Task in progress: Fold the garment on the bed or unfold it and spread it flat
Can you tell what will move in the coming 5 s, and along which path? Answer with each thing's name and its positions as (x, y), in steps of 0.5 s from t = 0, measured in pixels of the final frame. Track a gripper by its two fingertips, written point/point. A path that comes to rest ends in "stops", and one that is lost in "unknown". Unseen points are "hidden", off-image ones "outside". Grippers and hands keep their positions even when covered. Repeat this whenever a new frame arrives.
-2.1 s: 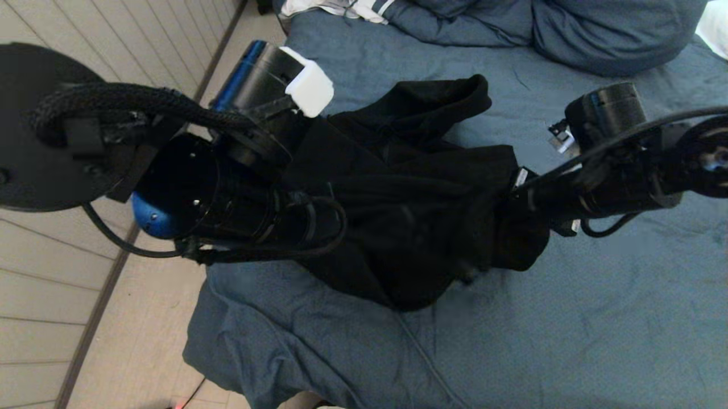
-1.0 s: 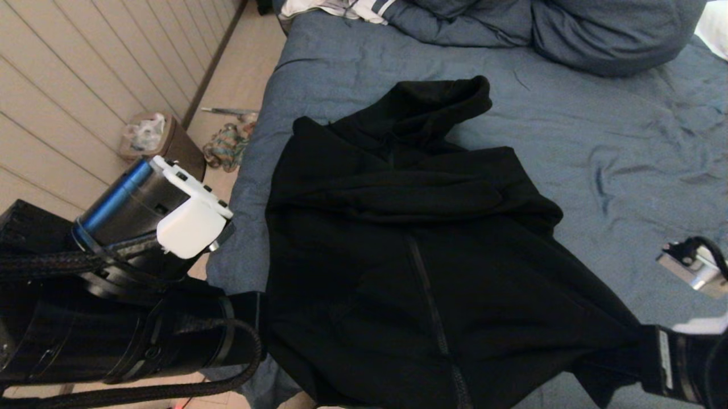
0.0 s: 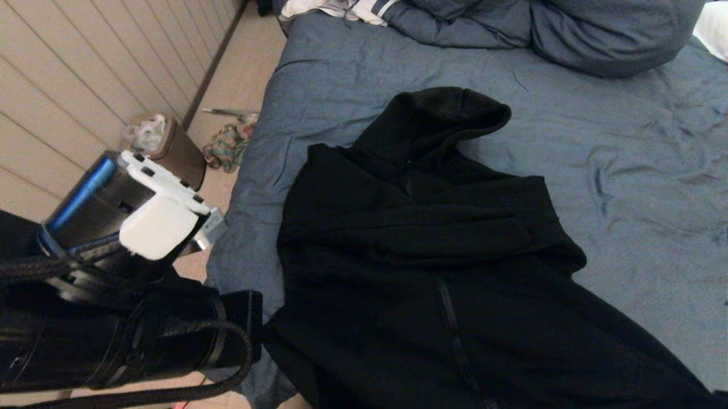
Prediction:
black zip hoodie: (447, 284) (429, 248) (430, 225) (427, 222) stops
robot's left gripper: (269, 333)/(271, 333) (301, 230)/(302, 229) (313, 192)/(314, 192) (310, 174)/(311, 173) (317, 171)/(324, 167) (350, 196)/(387, 181) (376, 231)/(425, 218) (396, 228)/(418, 222) (393, 205)/(394, 204) (389, 198)/(391, 198) (396, 219)/(433, 210)
robot's right gripper: (640, 404)/(644, 404) (572, 310)/(576, 311) (556, 251)/(559, 253) (535, 229)/(538, 231) (528, 231)/(530, 232) stops

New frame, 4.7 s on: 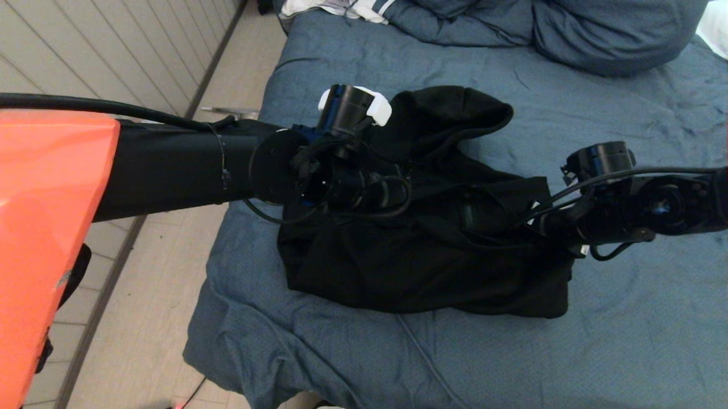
black zip hoodie: (424, 219) (424, 220) (424, 221) (424, 221) (424, 212) (424, 202) stops
robot's left gripper: (390, 205)/(410, 199) (407, 245)/(453, 239) (414, 263)/(446, 261) (421, 254)/(422, 254) (370, 193)/(372, 193) (325, 136)/(327, 135) (375, 178)/(377, 177) (375, 182)/(377, 181) (356, 172)/(376, 167) (318, 172)/(358, 158) (291, 218)/(339, 203)
robot's right gripper: (525, 233)/(528, 234) (525, 235)/(528, 237) (525, 238)/(528, 239) (524, 239)/(527, 241) (526, 235)/(528, 237) (529, 227)/(532, 228) (536, 207)/(538, 209) (539, 185)/(541, 186) (535, 190)/(537, 191) (528, 180)/(542, 187) (529, 168)/(564, 182)

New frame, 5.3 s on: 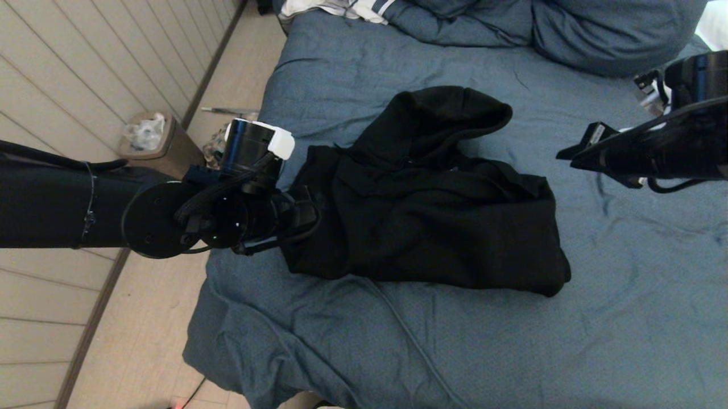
robot's left gripper: (281, 219)/(332, 202) (294, 227)/(333, 214) (328, 233)/(329, 233) (332, 244)/(333, 244) (317, 239)/(343, 231) (310, 237)/(351, 225) (329, 231)/(330, 231) (316, 219)/(317, 219) (279, 202)/(280, 201) (301, 223)/(302, 223) (283, 191)/(284, 191)
robot's right gripper: (565, 158)/(577, 165) (573, 208)/(574, 209) (567, 223)/(569, 224) (567, 228)/(568, 229) (563, 232)/(565, 233) (563, 233)/(564, 234) (562, 232)/(563, 233) (560, 233)/(562, 234) (559, 235)/(560, 236) (551, 221)/(552, 222) (538, 192)/(539, 193)

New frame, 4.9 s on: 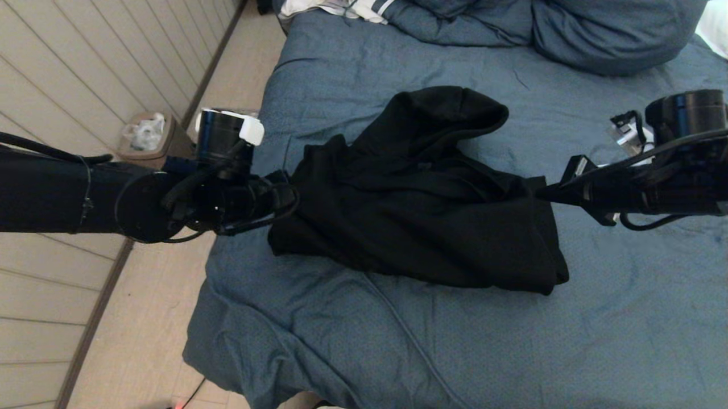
robot's left gripper: (288, 196)/(289, 196) (284, 199)/(285, 199) (264, 195)/(291, 183) (286, 130)/(288, 129) (363, 156)/(364, 155) (345, 153)/(368, 150) (317, 156)/(354, 153) (308, 160)/(350, 157) (306, 161)/(350, 159) (313, 160)/(337, 159) (323, 158)/(325, 158)
robot's right gripper: (541, 194)/(542, 195) (512, 200)/(513, 201) (494, 203)/(495, 204) (491, 194)/(492, 195) (487, 195)/(488, 196) (486, 196)/(487, 197) (486, 197)/(487, 197) (491, 192)/(493, 193) (505, 185)/(506, 185) (505, 185)/(506, 185) (515, 181)/(516, 182)

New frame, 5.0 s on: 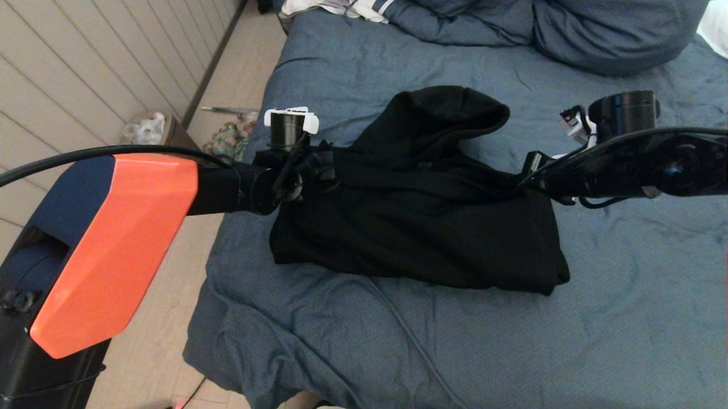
robot's left gripper: (323, 158)/(325, 158) (324, 157)/(325, 157) (324, 157)/(326, 157) (324, 157)/(326, 157) (321, 153)/(323, 153) (310, 141)/(312, 141) (307, 144)/(308, 144) (306, 152)/(308, 151) (290, 139)/(317, 137) (248, 112)/(273, 105) (263, 167)/(264, 167)
robot's right gripper: (515, 181)/(516, 182) (527, 184)/(546, 191) (508, 191)/(544, 203) (524, 206)/(525, 206) (551, 206)/(552, 206) (570, 201)/(571, 202) (560, 197)/(562, 198) (552, 199)/(554, 199) (549, 179)/(577, 187) (586, 150)/(605, 157) (614, 200)/(615, 201)

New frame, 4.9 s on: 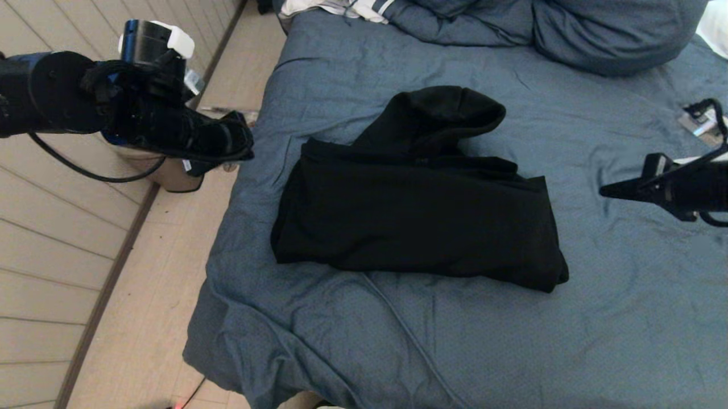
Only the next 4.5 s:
robot's left gripper: (256, 154)/(257, 154) (281, 179)/(297, 167) (299, 206)/(326, 199) (289, 210)/(323, 207) (302, 217)/(340, 216) (311, 222)/(352, 224) (314, 219)/(348, 221) (330, 219)/(331, 219) stops
robot's right gripper: (607, 191)/(608, 192) (606, 202)/(624, 216) (590, 208)/(620, 227) (584, 211)/(618, 233) (577, 216)/(612, 240) (575, 218)/(611, 242) (576, 218)/(612, 242) (570, 224)/(605, 248) (529, 243)/(565, 259) (521, 253)/(545, 261)

